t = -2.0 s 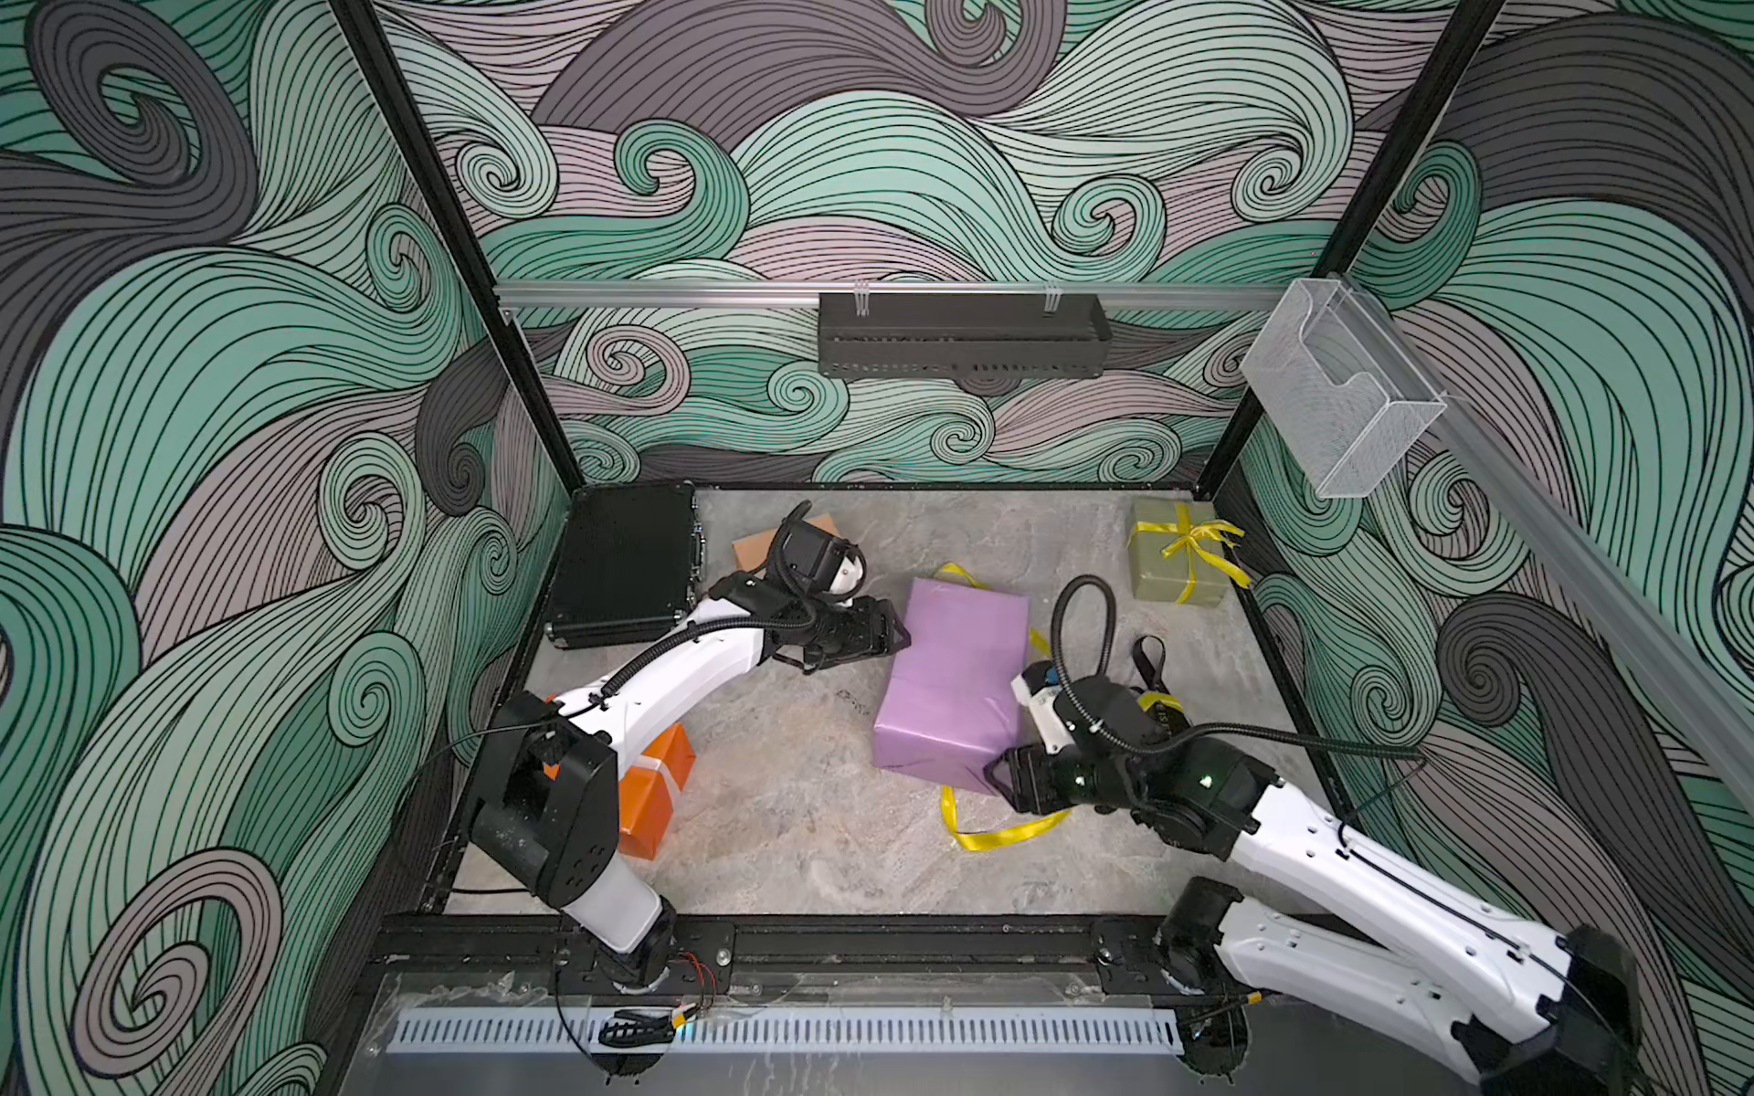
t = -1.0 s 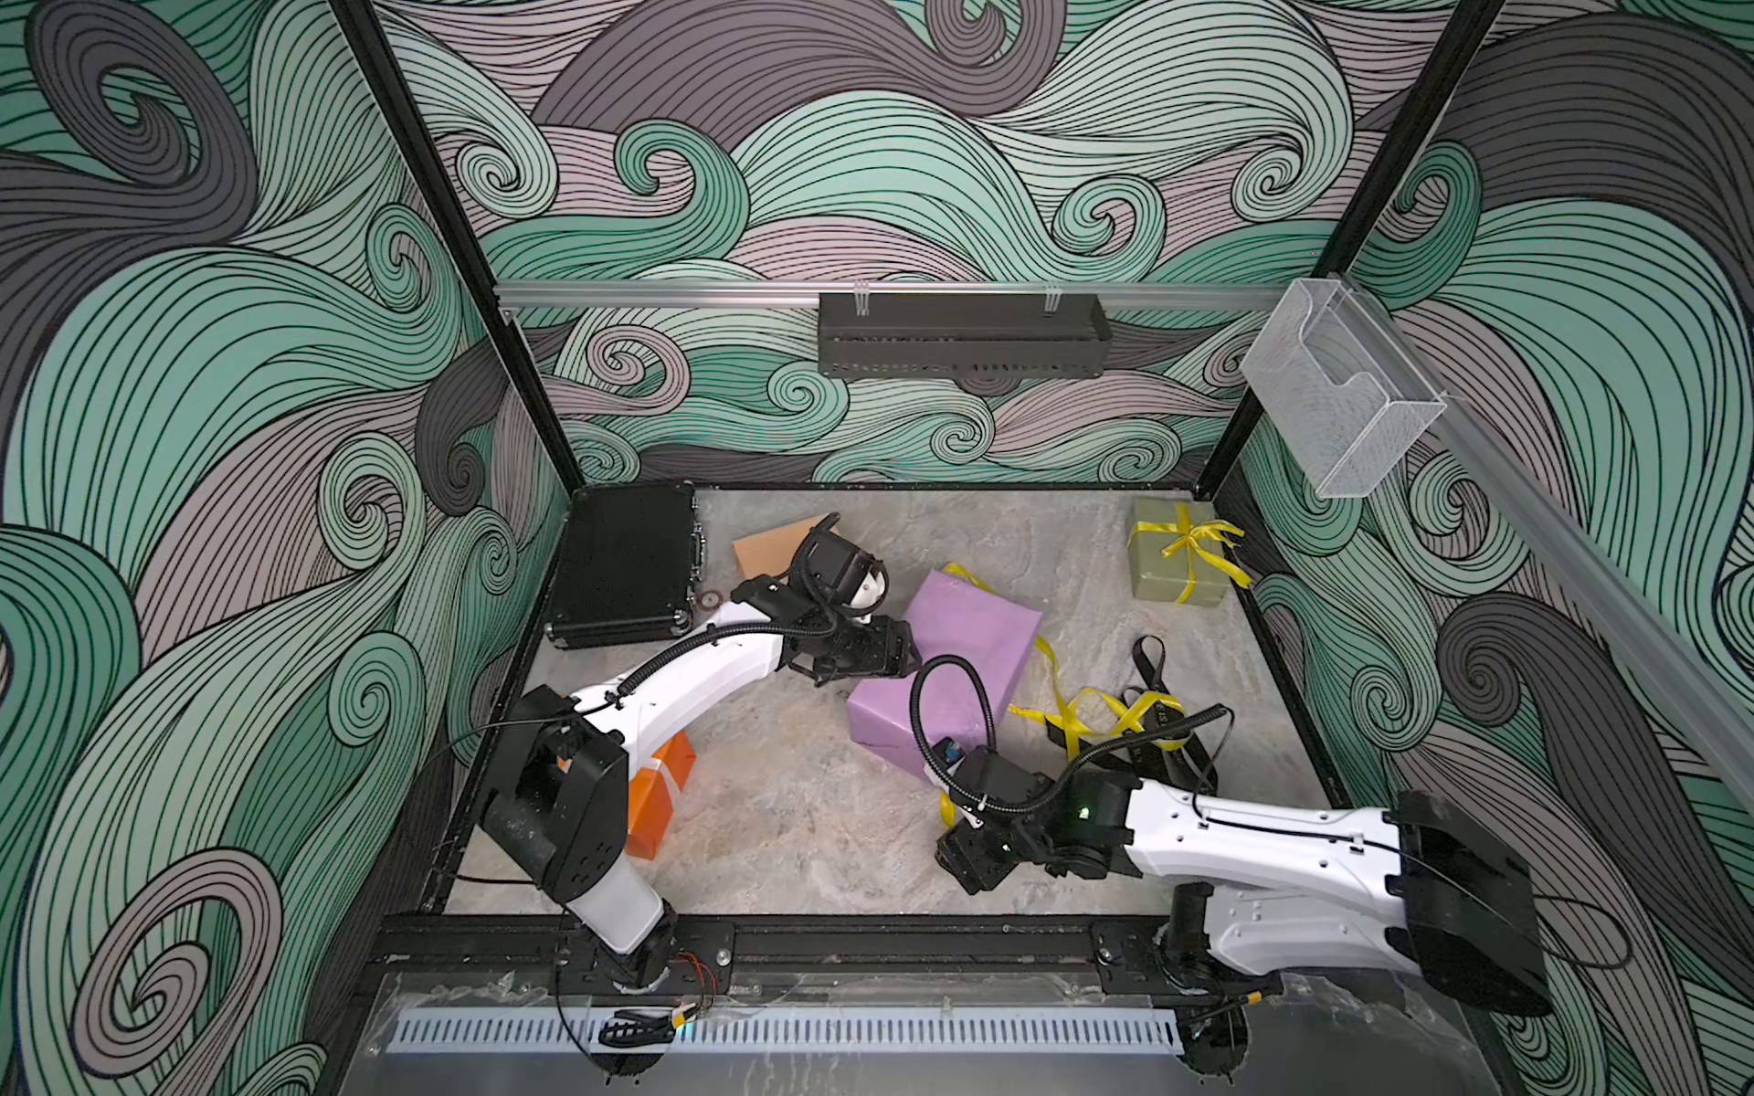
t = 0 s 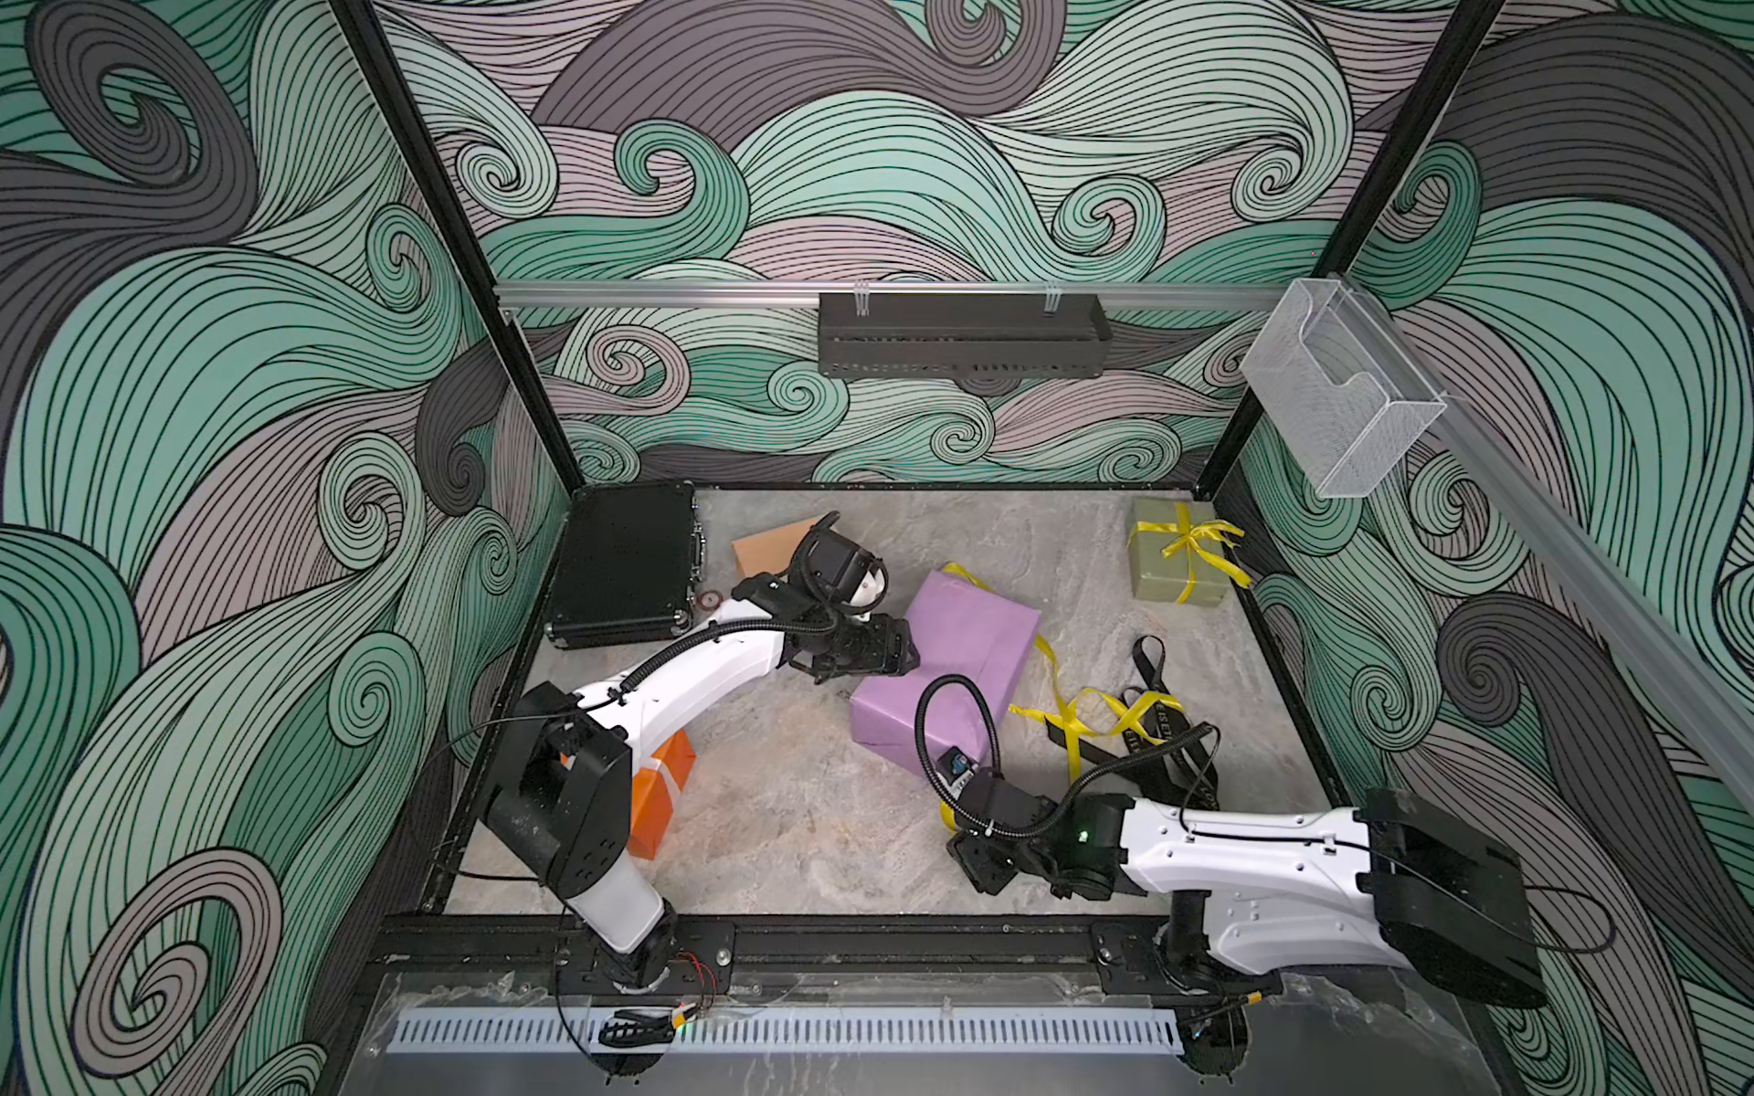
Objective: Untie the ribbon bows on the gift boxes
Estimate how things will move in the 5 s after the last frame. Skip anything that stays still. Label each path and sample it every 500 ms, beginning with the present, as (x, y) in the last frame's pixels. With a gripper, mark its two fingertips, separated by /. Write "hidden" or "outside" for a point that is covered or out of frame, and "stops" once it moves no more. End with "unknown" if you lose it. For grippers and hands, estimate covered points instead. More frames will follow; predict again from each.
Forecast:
purple gift box: (948, 682) (948, 682) (948, 682) (948, 682) (948, 682) (948, 682) (948, 682) (948, 682) (948, 682) (940, 678) (915, 666)
long yellow ribbon: (1066, 721) (1066, 721) (1066, 719) (1063, 699) (1097, 675) (1113, 682) (1102, 707) (1102, 712) (1102, 712) (1102, 712) (1109, 692)
robot's left gripper: (871, 665)/(918, 663) (869, 664)/(916, 662) (869, 661)/(916, 658) (867, 657)/(915, 655) (869, 658)/(917, 659) (883, 653)/(931, 661) (902, 670)/(952, 687) (911, 686)/(964, 711) (947, 673)/(1009, 717) (941, 665)/(1000, 712) (915, 652)/(972, 698)
robot's right gripper: (951, 850)/(981, 821) (946, 847)/(964, 830) (955, 824)/(955, 824) (1017, 664)/(1018, 664) (1176, 496)/(1177, 496) (1180, 566)/(1181, 567) (1154, 628)/(1196, 651) (1052, 680)/(1081, 687) (1036, 679)/(1063, 685) (1045, 681)/(1046, 681) (1083, 641)/(1084, 641)

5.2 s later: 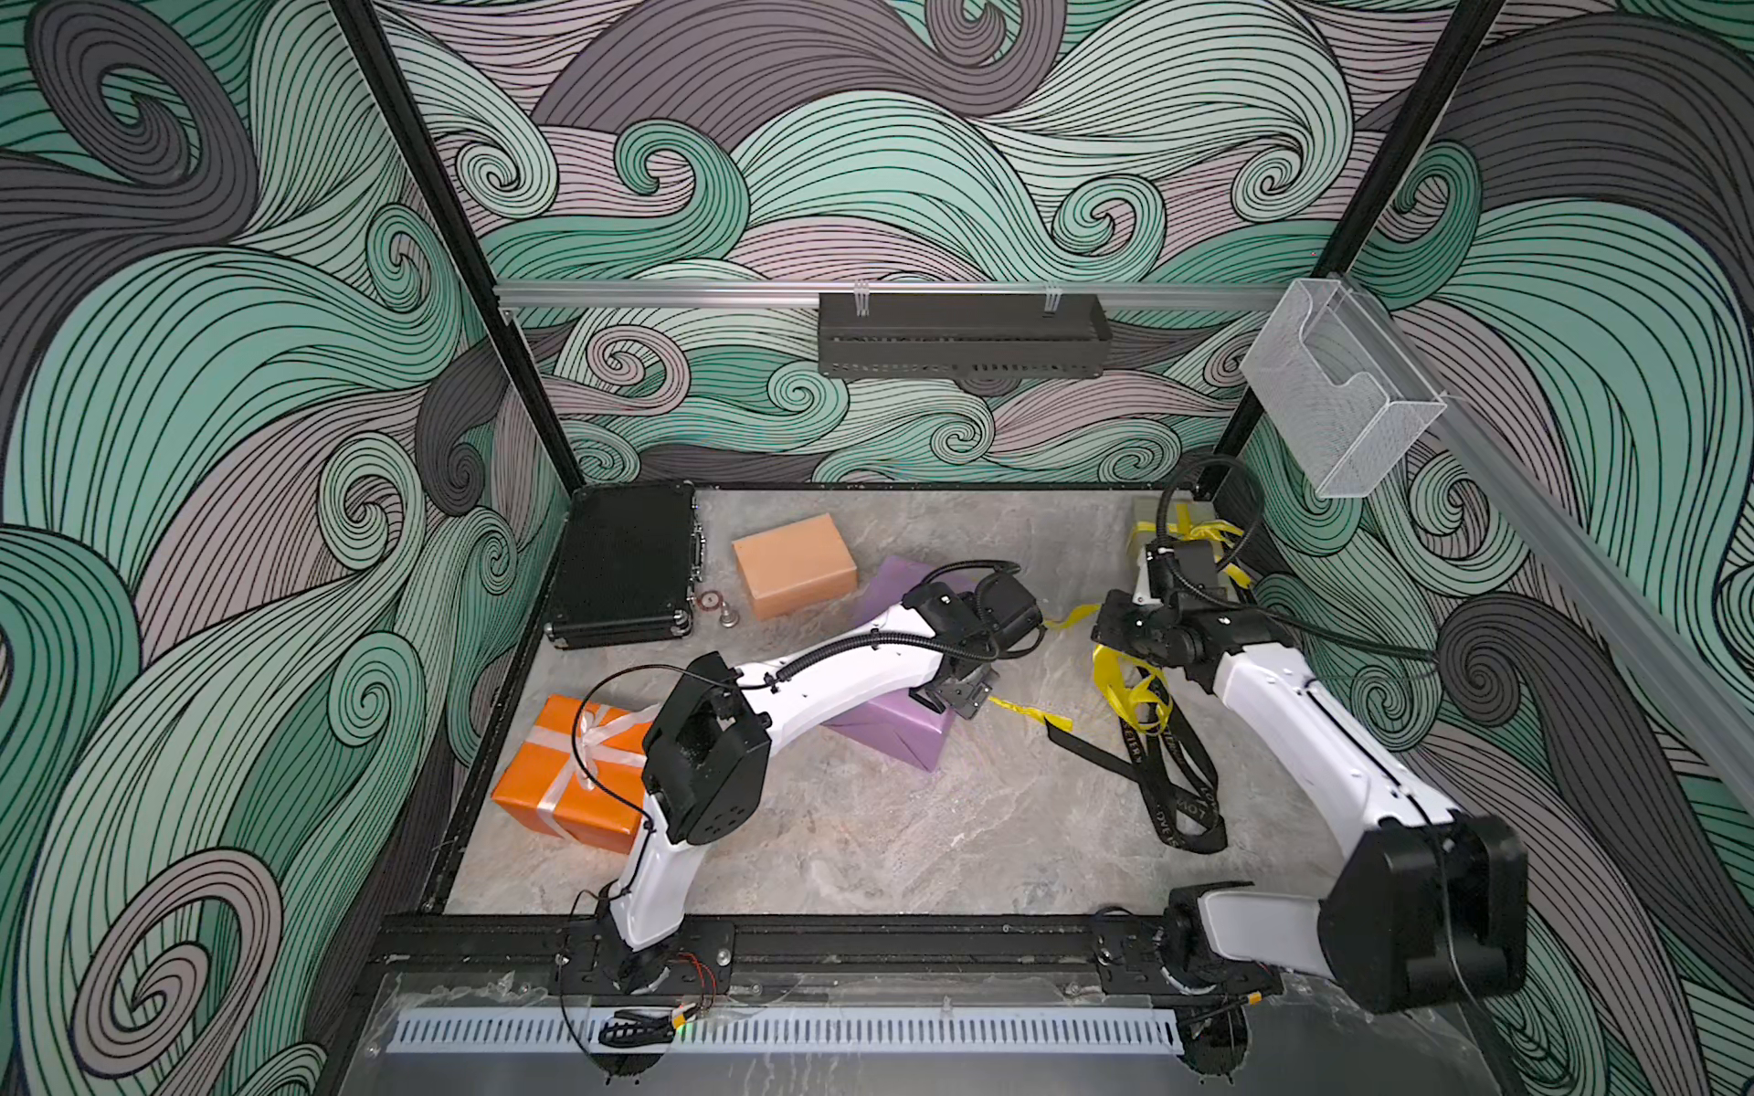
purple gift box: (904, 660) (872, 647) (866, 644) stops
olive green gift box: (1179, 551) (1179, 551) (1179, 551) (1179, 551) (1179, 551) (1179, 551) (1179, 551) (1179, 551) (1161, 551) (1115, 557) (1071, 582)
long yellow ribbon: (1113, 682) (1137, 633) (1206, 633) (1133, 701) (1120, 720) stops
shorter yellow ribbon: (1189, 545) (1189, 545) (1189, 545) (1189, 545) (1189, 545) (1189, 545) (1189, 545) (1189, 546) (1170, 548) (1121, 554) (1077, 579)
robot's left gripper: (900, 643)/(957, 686) (871, 630)/(930, 666) (866, 629)/(927, 661) (860, 623)/(922, 652) (852, 618)/(916, 644) (850, 608)/(922, 629) (871, 607)/(941, 616) stops
robot's right gripper: (1109, 622)/(1110, 622) (1237, 558)/(1238, 559) (1262, 516)/(1263, 517) (1144, 665)/(1175, 682) (1127, 621)/(1180, 648) (1077, 527)/(1142, 541) (1137, 522)/(1203, 530) (1159, 546)/(1222, 555) (1147, 543)/(1206, 558) (1083, 547)/(1139, 560) (1021, 605)/(1080, 609)

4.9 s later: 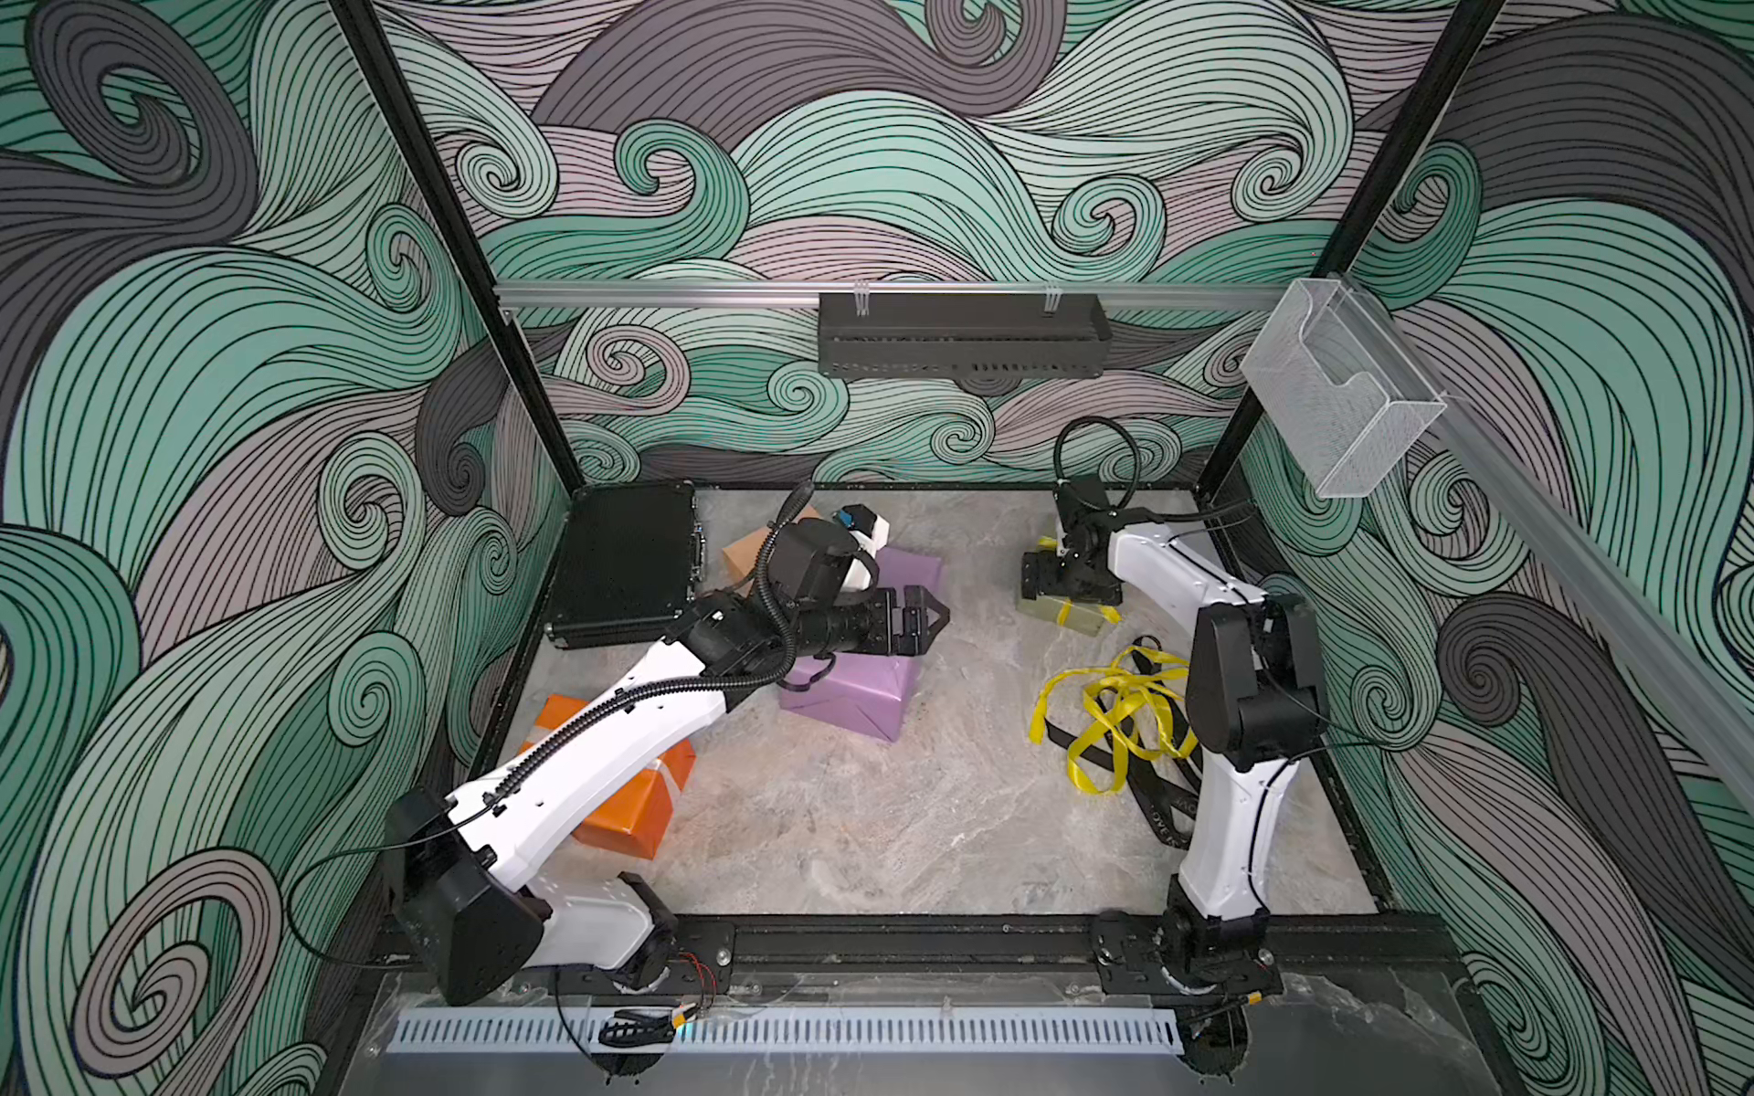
olive green gift box: (1072, 581) (1069, 586) (1069, 586) (1067, 589) (1040, 635) (1005, 689) (988, 708) stops
shorter yellow ribbon: (1077, 578) (1077, 581) (1077, 581) (1075, 584) (1048, 634) (1018, 686) (1002, 707) stops
robot's left gripper: (882, 615)/(946, 617) (879, 612)/(943, 616) (881, 614)/(945, 619) (882, 615)/(946, 620) (883, 615)/(947, 620) (882, 613)/(946, 620) (876, 605)/(940, 615) (879, 605)/(931, 620) (919, 661)/(953, 676) (928, 686)/(958, 698) (928, 698)/(956, 709)
robot's right gripper: (1029, 591)/(1087, 596) (1020, 632)/(1082, 635) (1071, 507)/(1130, 523) (1063, 522)/(1097, 533) (1053, 572)/(1085, 589) (1004, 614)/(1039, 629) (976, 621)/(1012, 635) (1057, 647)/(1084, 652) (1017, 748)/(1042, 751) (973, 756)/(989, 760) (973, 744)/(986, 747)

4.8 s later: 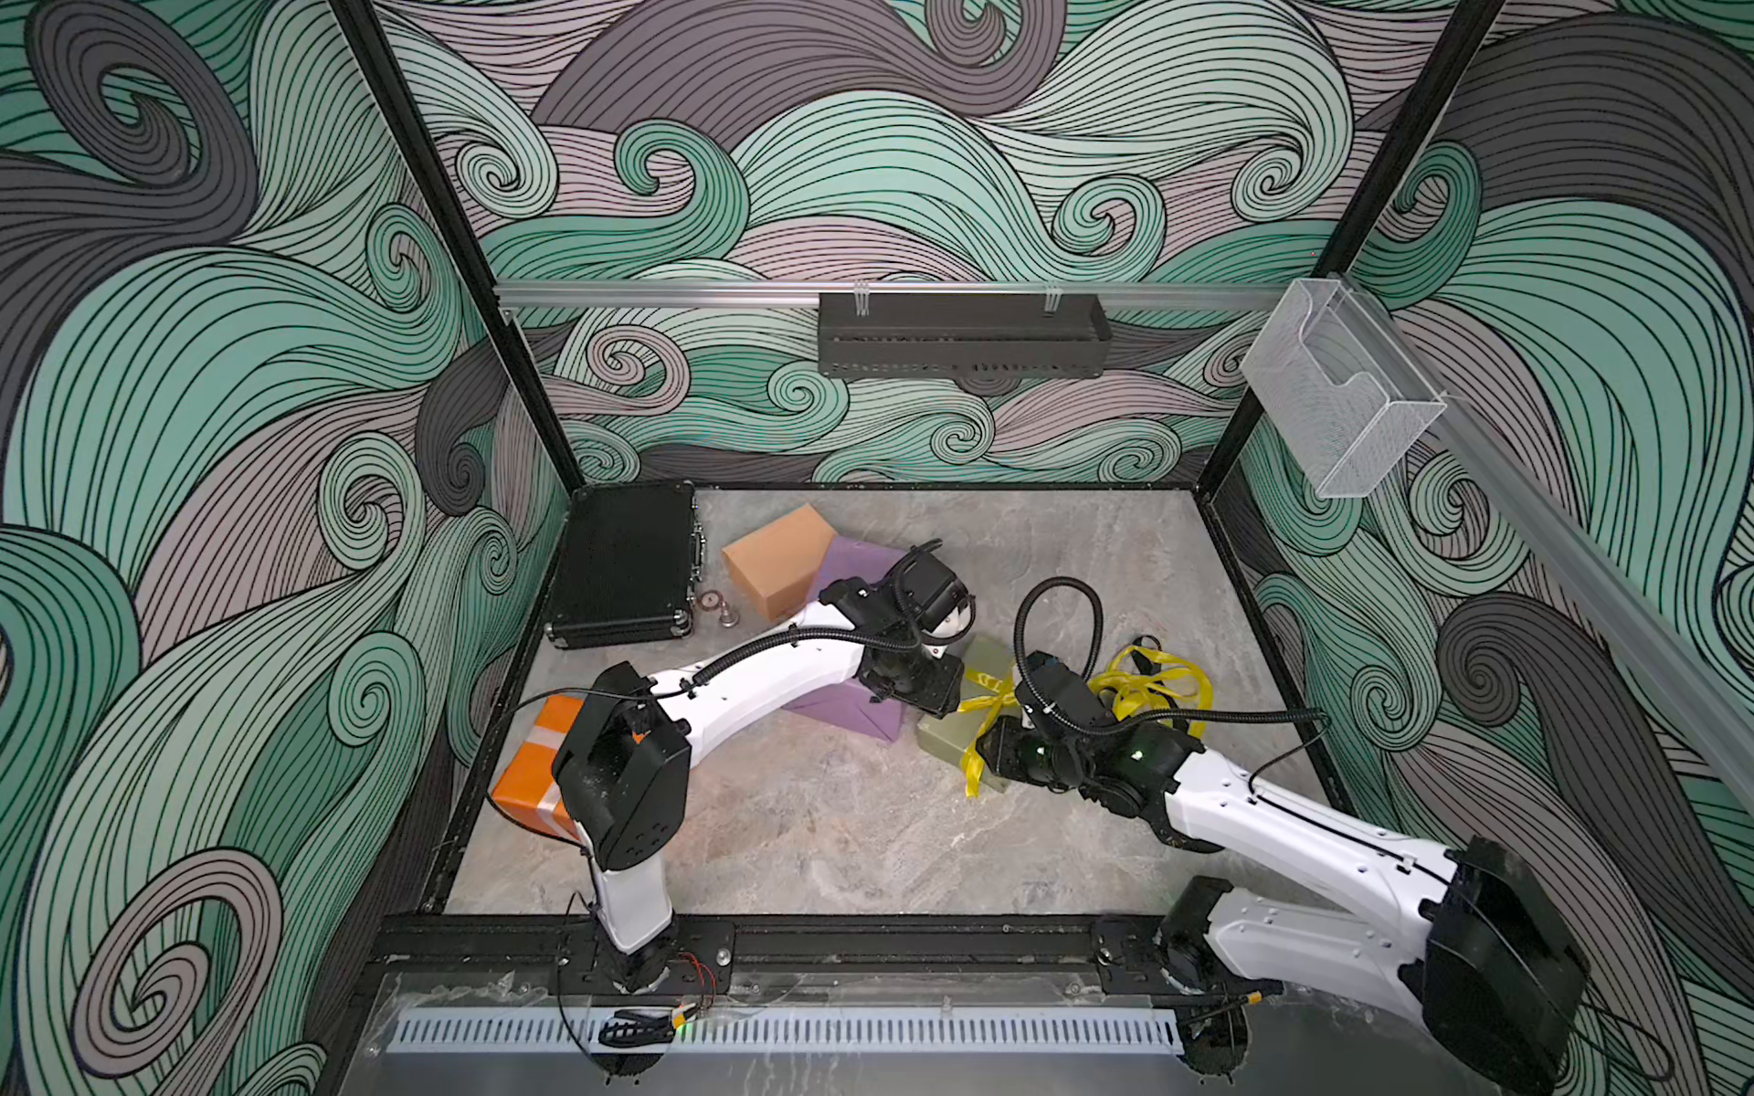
olive green gift box: (987, 710) (987, 710) (978, 722) (976, 748) stops
shorter yellow ribbon: (997, 710) (997, 710) (991, 720) (981, 743) (991, 734) (1008, 723) (1022, 718) (1029, 731) (1036, 737) stops
robot's left gripper: (928, 696)/(956, 706) (929, 700)/(955, 711) (935, 714)/(957, 722) (943, 724)/(955, 729) (942, 727)/(952, 731) (941, 726)/(951, 731) (941, 726)/(952, 731) (932, 714)/(956, 725) (957, 710)/(996, 736) (956, 744)/(989, 773) (969, 745)/(983, 758)
robot's right gripper: (977, 746)/(991, 749) (980, 743)/(981, 744) (985, 735)/(985, 735) (995, 718)/(996, 718) (1013, 675)/(1014, 675) (1045, 638)/(1046, 638) (1082, 620)/(1082, 620) (1076, 668)/(1077, 668) (1082, 705)/(1100, 709) (1073, 718)/(1099, 729) (1048, 735)/(1070, 745)

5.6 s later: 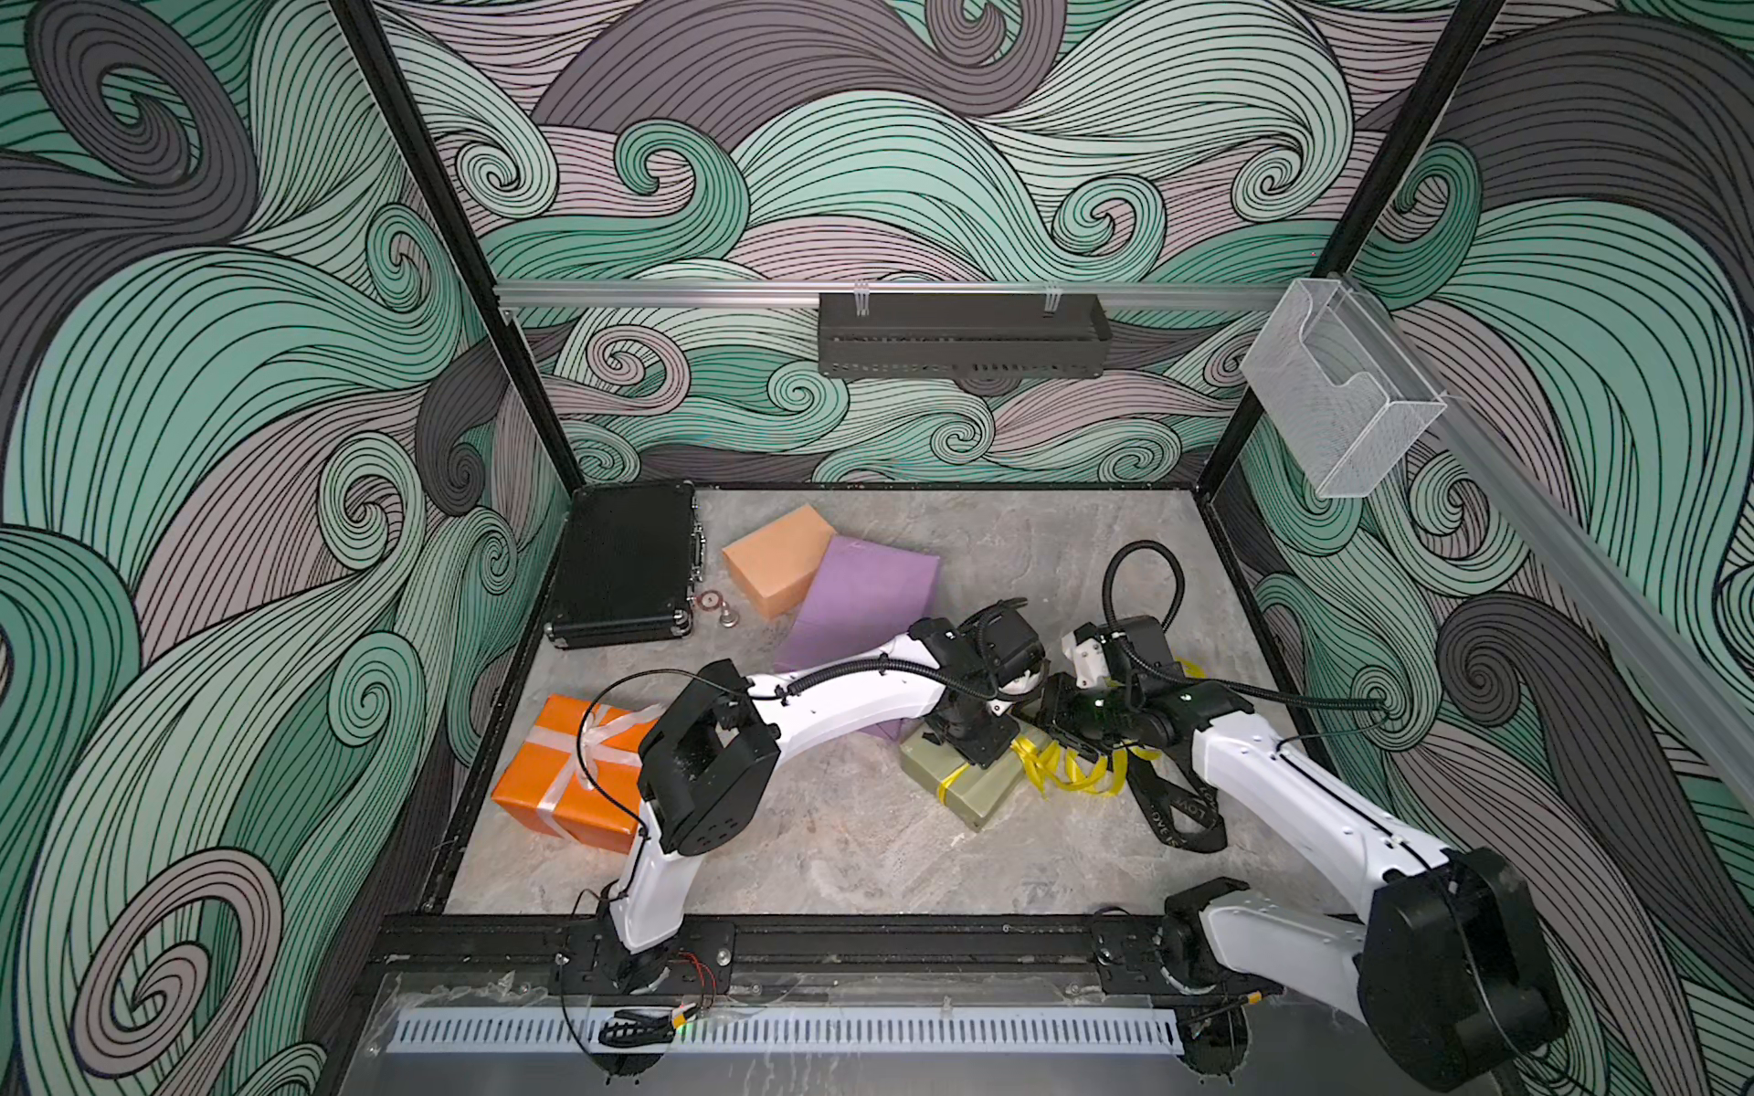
olive green gift box: (978, 751) (977, 751) (976, 747) (978, 736) (975, 731) (980, 720) (989, 707) stops
shorter yellow ribbon: (1030, 753) (1029, 755) (1024, 753) (1016, 744) (1012, 735) (1014, 720) stops
robot's left gripper: (977, 745)/(988, 754) (976, 750)/(980, 753) (963, 733)/(965, 735) (901, 741)/(903, 742) (884, 700)/(886, 701) (852, 681)/(857, 684) (866, 694)/(869, 696) (854, 679)/(858, 682) (846, 672)/(850, 674) stops
robot's right gripper: (1013, 711)/(1033, 722) (1039, 698)/(1054, 714) (1027, 698)/(1043, 715) (1001, 692)/(1025, 708) (1012, 697)/(1013, 697) (1029, 647)/(1032, 648) (1025, 632)/(1038, 638) (981, 710)/(1011, 712) (977, 705)/(1008, 708) (979, 702)/(993, 703) (989, 687)/(989, 687)

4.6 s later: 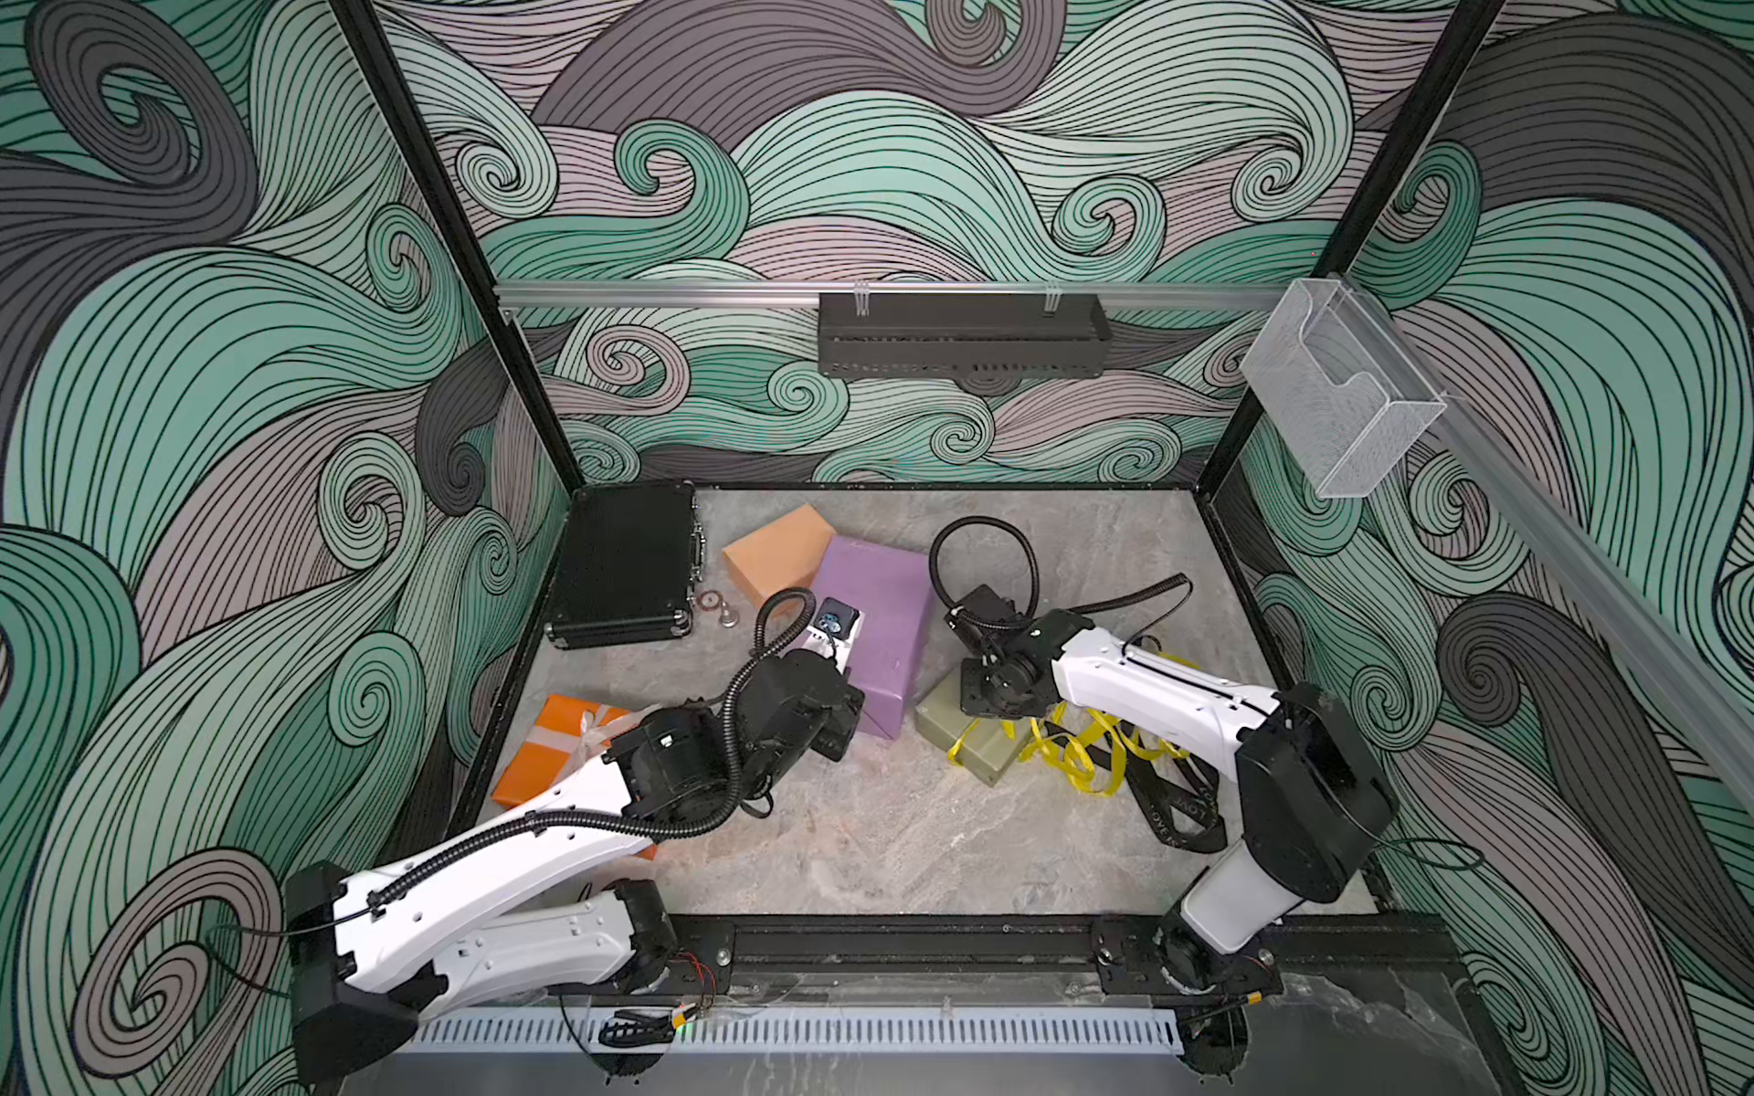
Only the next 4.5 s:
olive green gift box: (987, 707) (987, 707) (997, 680) (1003, 671) (1003, 669) (993, 677) stops
shorter yellow ribbon: (1017, 721) (1022, 721) (1030, 701) (1031, 702) (1015, 719) (1003, 727) (994, 735) (981, 745) (948, 775) (948, 775)
robot's right gripper: (984, 702)/(990, 702) (988, 682)/(988, 682) (983, 642)/(984, 642) (972, 631)/(973, 631) (959, 619)/(960, 619) (962, 599)/(963, 599) (940, 641)/(941, 641) (914, 712)/(918, 710) (967, 701)/(1006, 694) (1054, 676)/(1087, 691)

